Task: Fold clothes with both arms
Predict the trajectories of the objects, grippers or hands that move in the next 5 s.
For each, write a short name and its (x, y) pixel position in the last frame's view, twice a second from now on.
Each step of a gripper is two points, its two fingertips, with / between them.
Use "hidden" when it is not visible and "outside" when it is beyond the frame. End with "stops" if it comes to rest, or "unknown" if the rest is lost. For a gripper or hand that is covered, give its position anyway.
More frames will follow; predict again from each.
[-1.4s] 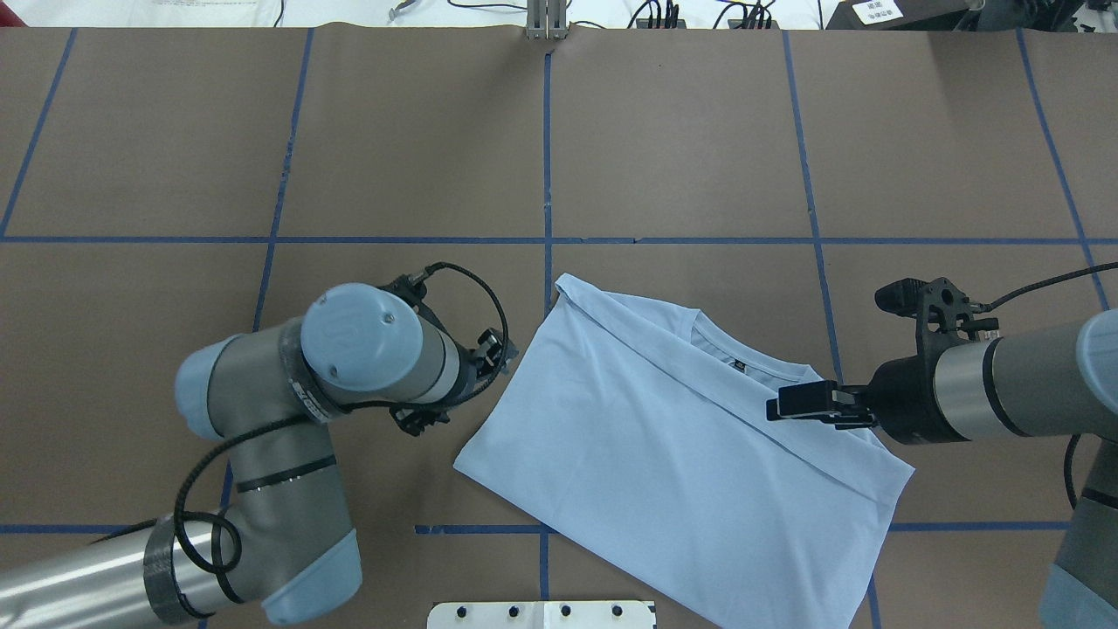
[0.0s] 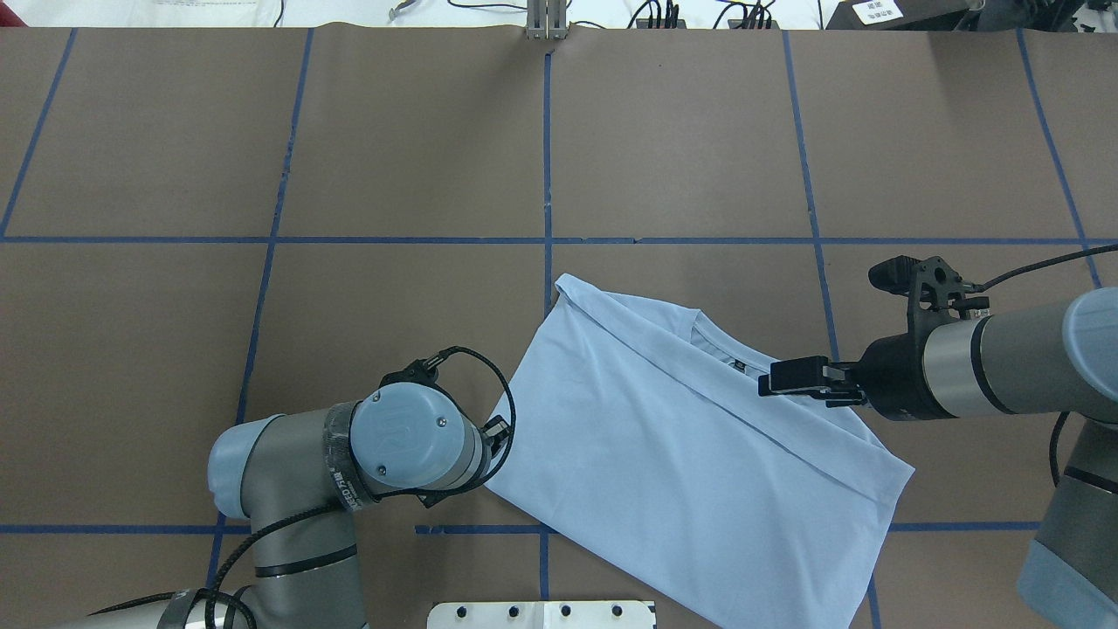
light blue T-shirt: (688, 461) (654, 431) (620, 400) (588, 369) (567, 333) (548, 304) (541, 295) stops
robot's left gripper: (478, 465)/(481, 463) (468, 415)/(468, 415) (430, 309)/(431, 309) (435, 220)/(436, 220) (463, 164)/(463, 163) (455, 136)/(456, 136) (452, 122)/(453, 121) (432, 113)/(455, 104) (394, 135)/(450, 119) (355, 167)/(416, 151) (342, 185)/(404, 168)
robot's right gripper: (761, 386)/(823, 397) (763, 384)/(824, 394) (760, 379)/(821, 390) (758, 369)/(819, 380) (751, 364)/(812, 375) (731, 355)/(791, 366) (722, 350)/(783, 360) (712, 349)/(772, 359) (667, 344)/(731, 345) (596, 356)/(661, 340) (571, 395)/(628, 358)

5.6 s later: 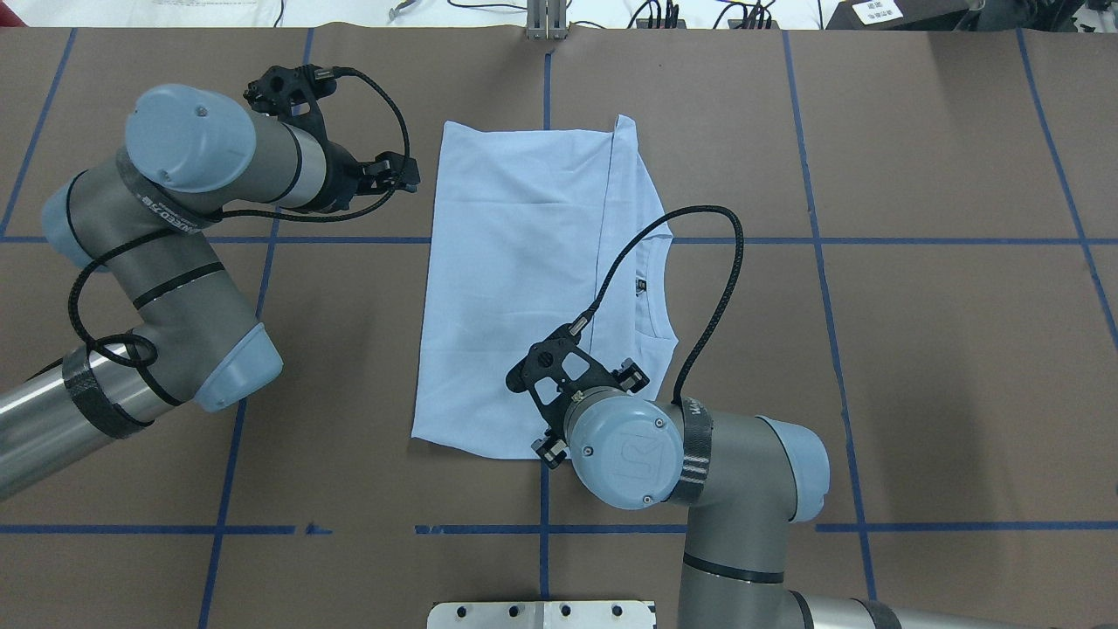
robot's left gripper: (350, 201)/(412, 185) (357, 213)/(419, 197) (359, 215)/(420, 198) (360, 215)/(421, 198) (361, 216)/(422, 200) (362, 216)/(423, 200) stops
robot's right gripper: (558, 429)/(609, 383) (563, 444)/(606, 402) (571, 447)/(602, 415) (577, 441)/(596, 422) (576, 444)/(595, 425) (575, 446)/(594, 427) (585, 437)/(587, 436) (589, 426)/(590, 425) (628, 417)/(629, 416) (663, 436)/(664, 436) (683, 424)/(686, 423)

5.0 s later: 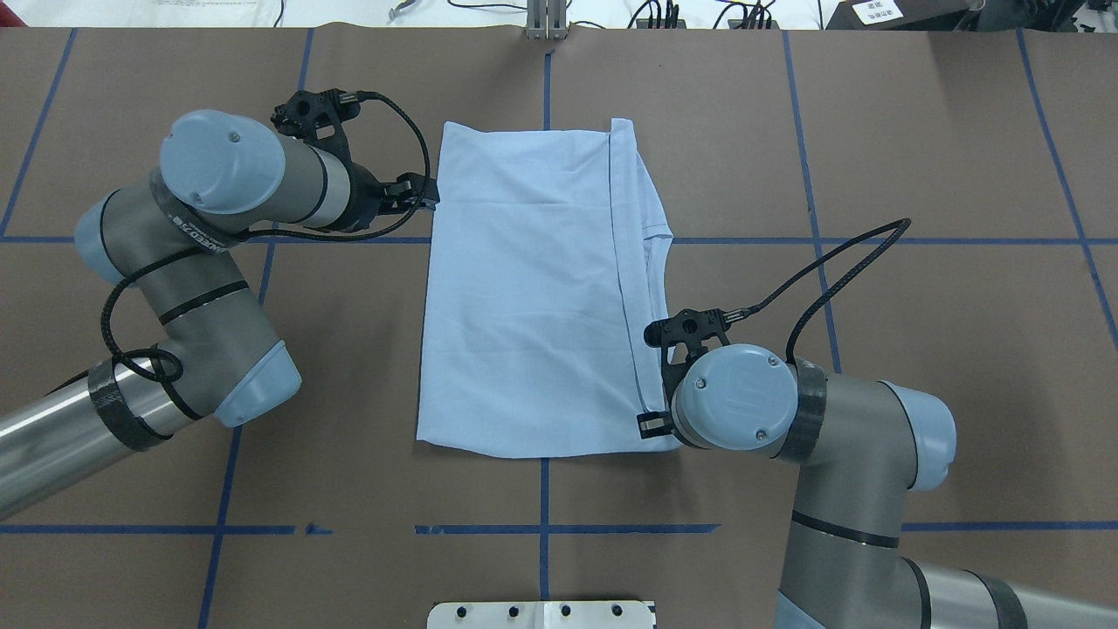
robot's left gripper: (370, 219)/(431, 203) (373, 218)/(433, 203) (374, 218)/(433, 203) (375, 217)/(435, 201) (377, 216)/(436, 201) (381, 216)/(441, 200) (384, 215)/(444, 199) (397, 221)/(457, 205) (403, 221)/(463, 204) (406, 243)/(465, 225) (401, 324)/(458, 291)
robot's right gripper: (683, 422)/(687, 421) (647, 403)/(700, 390) (617, 397)/(681, 380) (628, 401)/(691, 382) (637, 403)/(699, 383) (646, 402)/(708, 382) (656, 393)/(717, 372) (687, 375)/(748, 354) (691, 348)/(753, 328) (662, 327)/(727, 310) (656, 337)/(724, 323)

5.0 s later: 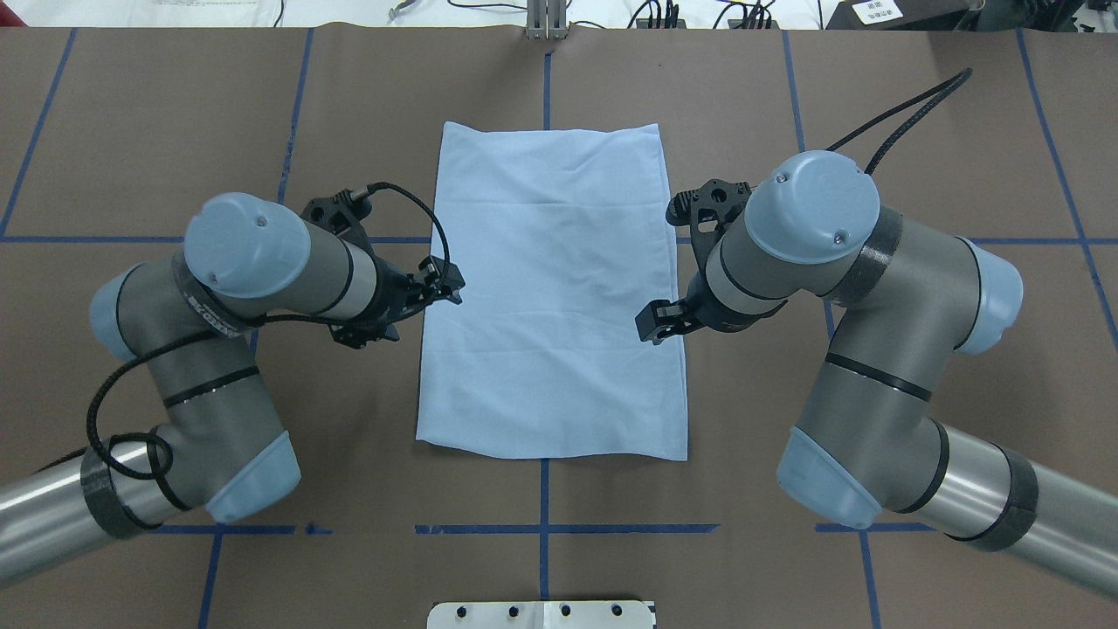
robot's left gripper: (400, 330)/(458, 297) (402, 422)/(461, 386) (405, 438)/(463, 404) (404, 439)/(457, 409) (410, 448)/(457, 421) (413, 447)/(456, 423) (414, 443)/(453, 421) (413, 443)/(452, 421) (413, 444)/(451, 423) (430, 436)/(438, 432) (439, 433)/(442, 431)
robot's right gripper: (656, 337)/(725, 324) (656, 343)/(725, 338) (656, 351)/(724, 349) (652, 350)/(720, 349) (653, 351)/(721, 349) stops

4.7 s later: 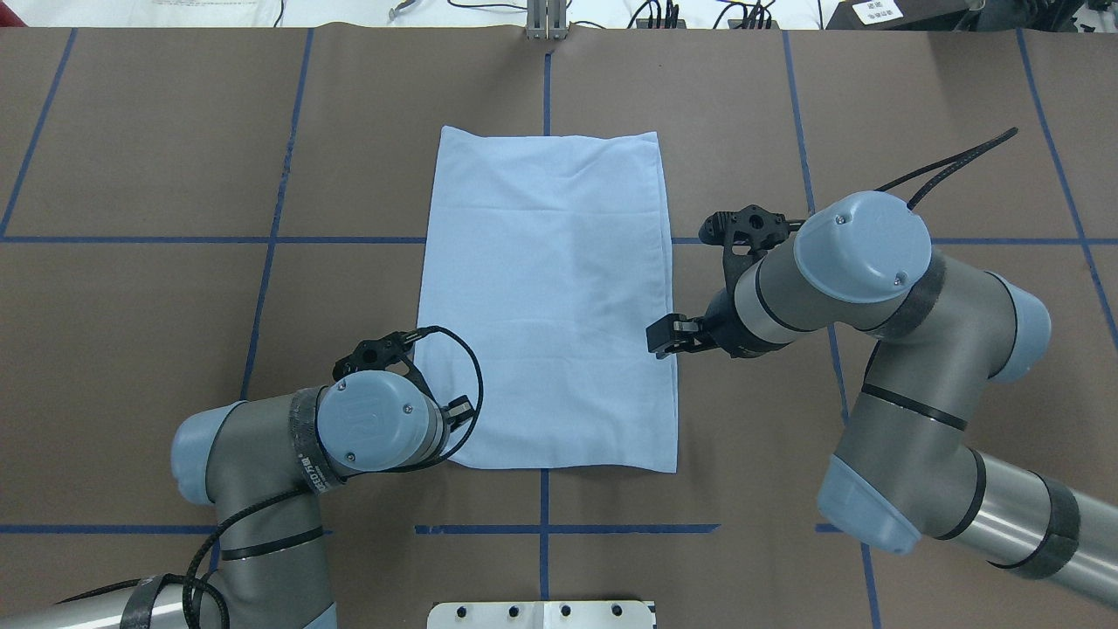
light blue T-shirt: (547, 302) (547, 306) (547, 311) (547, 318) (546, 322) (545, 323) (545, 323) (545, 324) (542, 337) (534, 374) (529, 404)
robot's left gripper: (435, 434)/(438, 432) (442, 434)/(445, 432) (443, 436)/(447, 435) (448, 452)/(452, 450) (450, 457)/(454, 455) (450, 460)/(454, 459) (451, 461)/(454, 459) (452, 461)/(455, 459) (451, 462)/(454, 460) (447, 520)/(451, 518) (436, 545)/(440, 543)
robot's right gripper: (660, 352)/(728, 350) (648, 371)/(716, 376) (599, 440)/(663, 467) (604, 452)/(662, 488) (613, 443)/(670, 480) (615, 441)/(671, 477) (617, 447)/(665, 477) (634, 461)/(639, 464) (630, 460)/(633, 461) (619, 505)/(622, 507) (623, 529)/(626, 531)

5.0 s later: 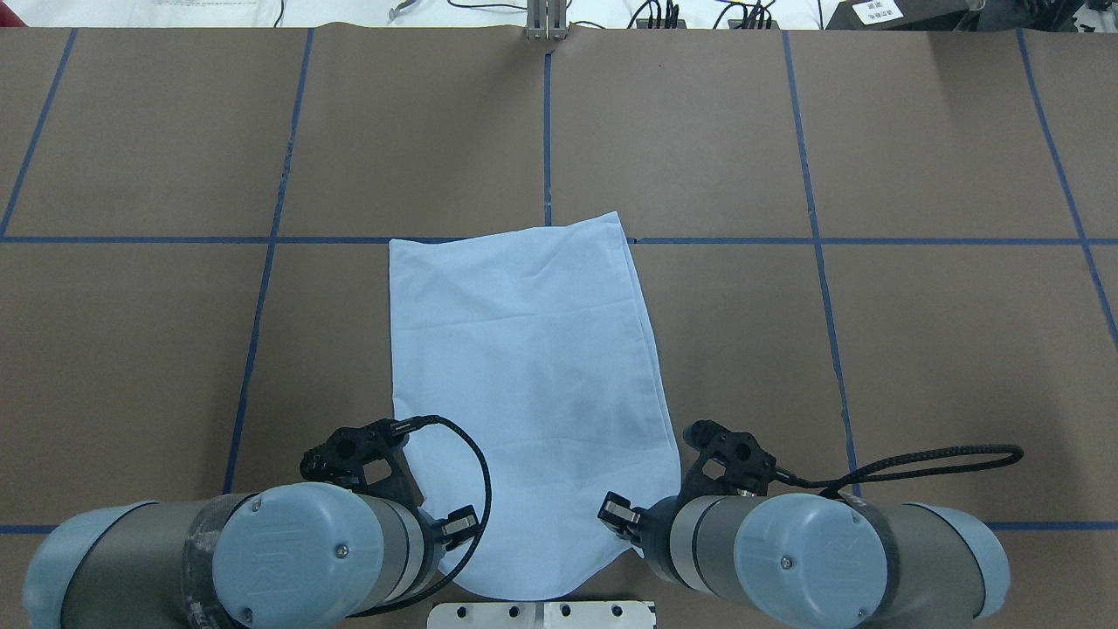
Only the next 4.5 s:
light blue T-shirt: (529, 404) (523, 352) (522, 325) (521, 312) (519, 299) stops
robot's left gripper: (436, 542)/(440, 540) (415, 434)/(419, 432) (410, 339)/(413, 337) (404, 226)/(409, 224) (342, 171)/(398, 148) (325, 165)/(389, 145) (178, 112)/(254, 108) outside outside outside
robot's right gripper: (622, 524)/(625, 525) (594, 395)/(597, 397) (578, 302)/(581, 304) (565, 234)/(568, 236) (579, 175)/(615, 188) (573, 153)/(632, 174) (712, 132)/(778, 137) (985, 132)/(1047, 122) outside outside

